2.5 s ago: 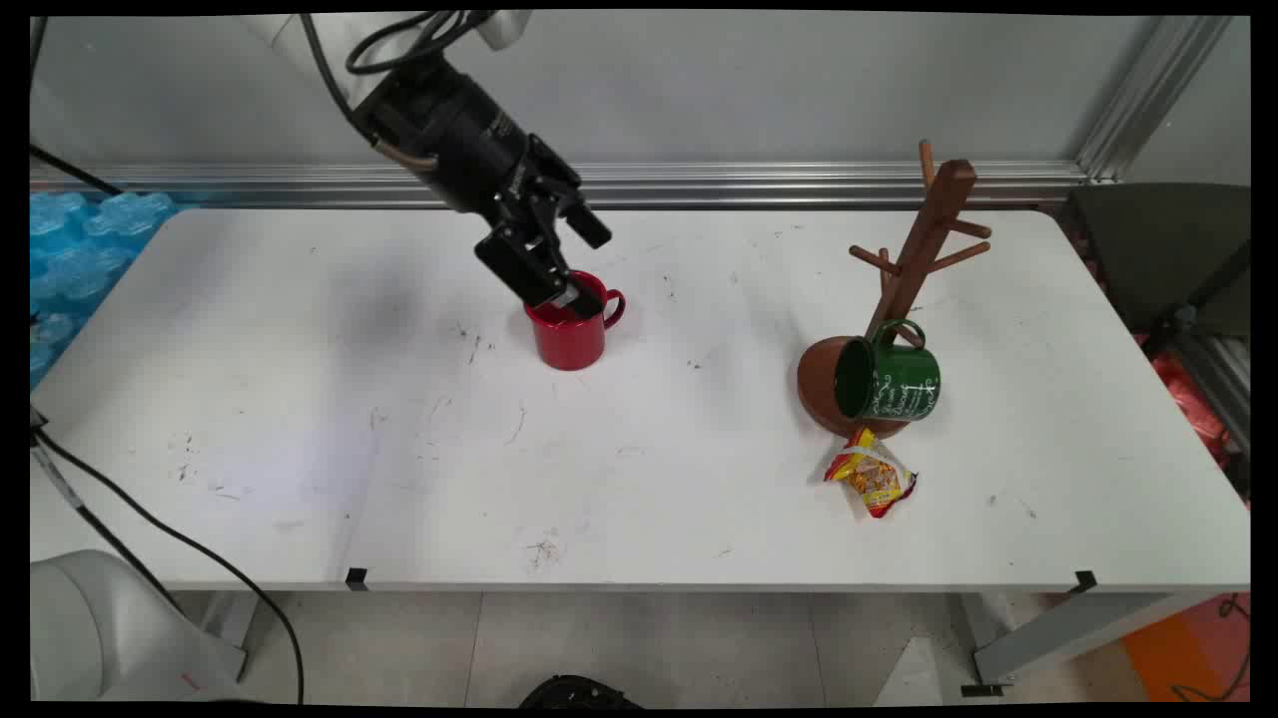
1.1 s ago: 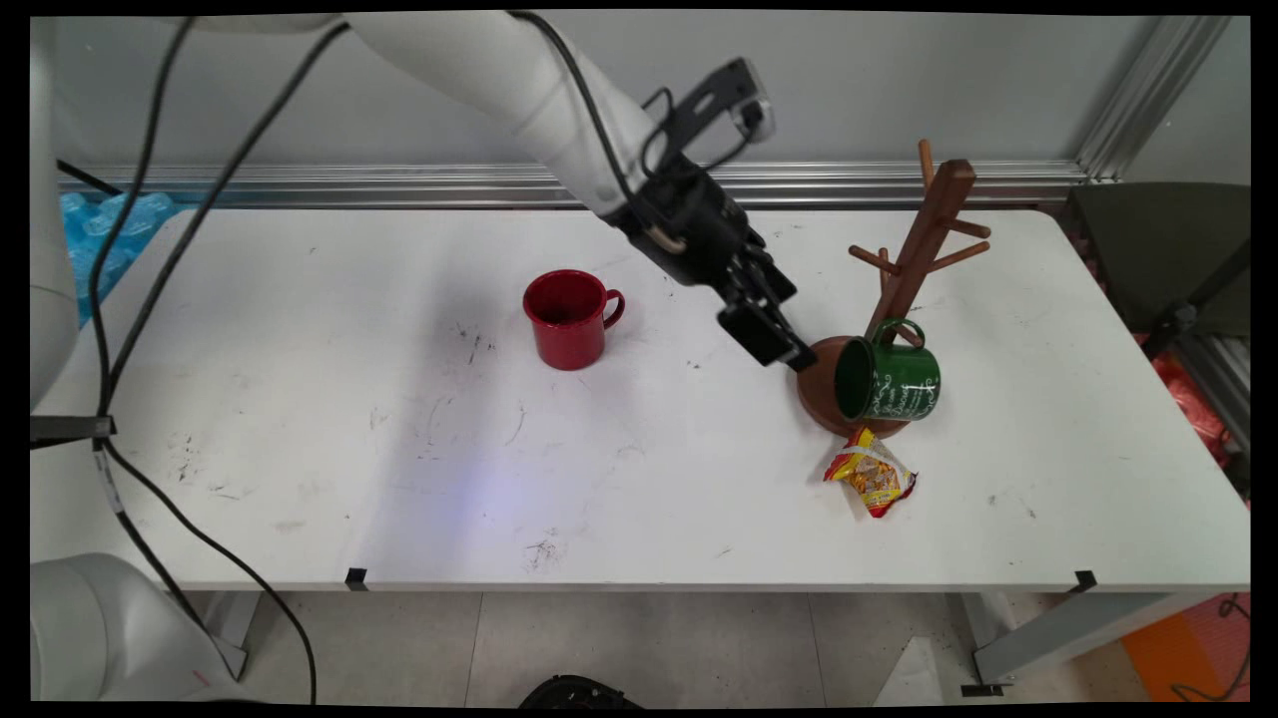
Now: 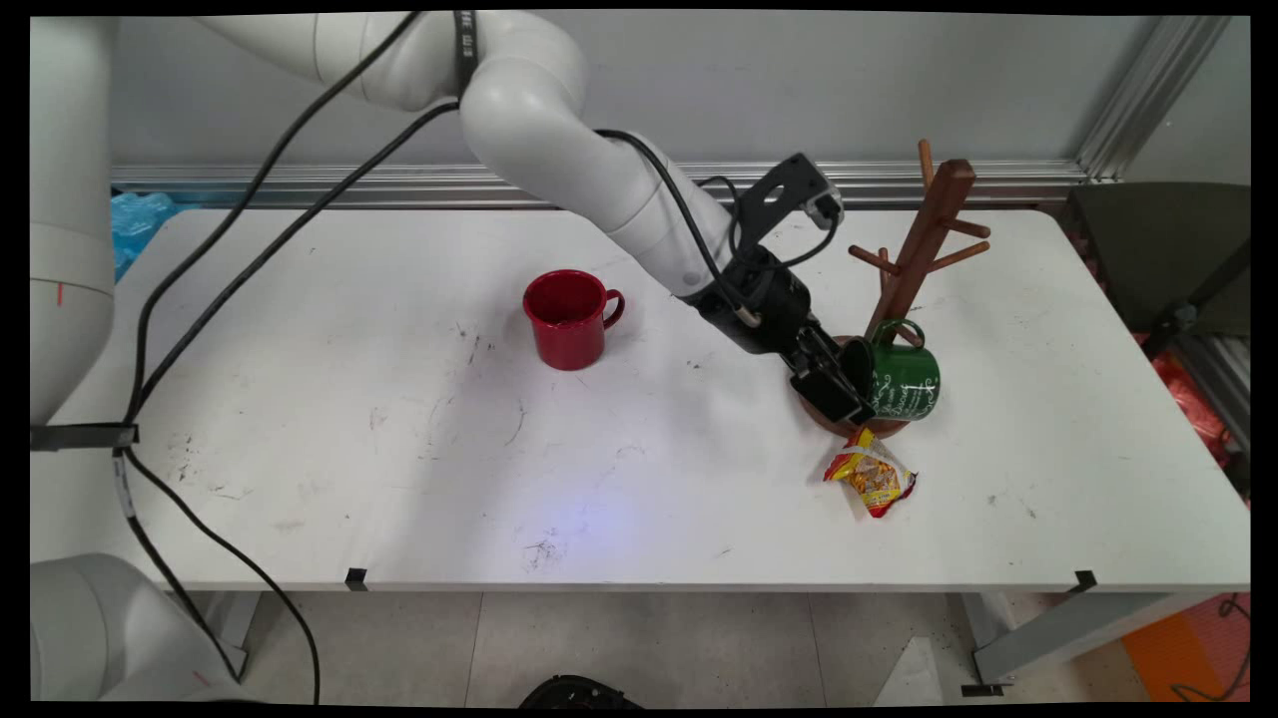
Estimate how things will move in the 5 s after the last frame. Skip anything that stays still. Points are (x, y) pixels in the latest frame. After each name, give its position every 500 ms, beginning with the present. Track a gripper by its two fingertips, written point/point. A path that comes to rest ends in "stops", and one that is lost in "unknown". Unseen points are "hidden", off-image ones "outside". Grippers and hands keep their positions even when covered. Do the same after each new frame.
black robot gripper: (867, 421)/(863, 351) (875, 429)/(873, 359) (879, 431)/(879, 363) (883, 432)/(881, 365) (887, 434)/(887, 369) (886, 431)/(885, 370) (884, 424)/(882, 374) (876, 408)/(875, 396) (866, 407)/(866, 399) (858, 410)/(858, 402) (854, 417)/(854, 409)

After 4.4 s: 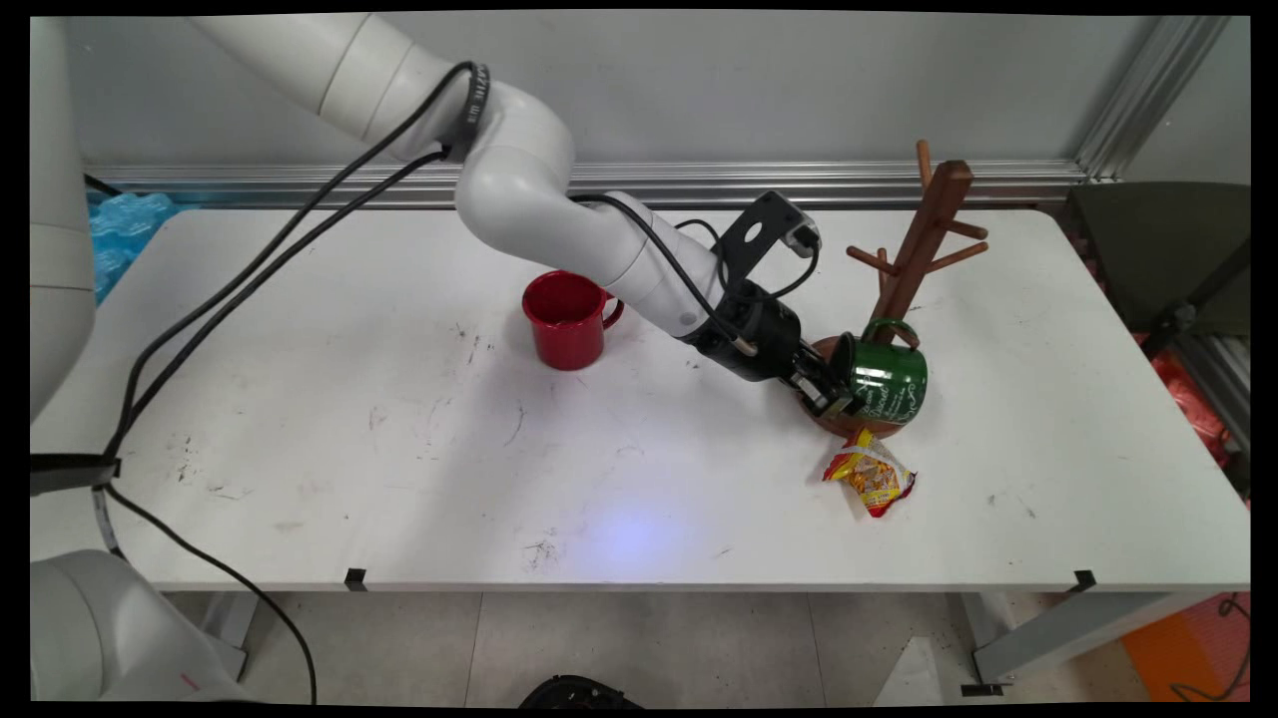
green mug: (879, 375) (877, 380) (876, 385) (868, 392) (826, 397) (762, 372) (681, 356) (591, 354) (543, 363) (516, 375) (510, 378)
black robot gripper: (859, 409)/(859, 401) (854, 415)/(854, 407) (850, 422)/(850, 414) (838, 428)/(840, 420) (792, 433)/(794, 425) (723, 404)/(727, 396) (640, 383)/(644, 376) (548, 376)/(553, 368) (503, 382)/(509, 374) (481, 393)/(487, 385) (478, 395)/(484, 388)

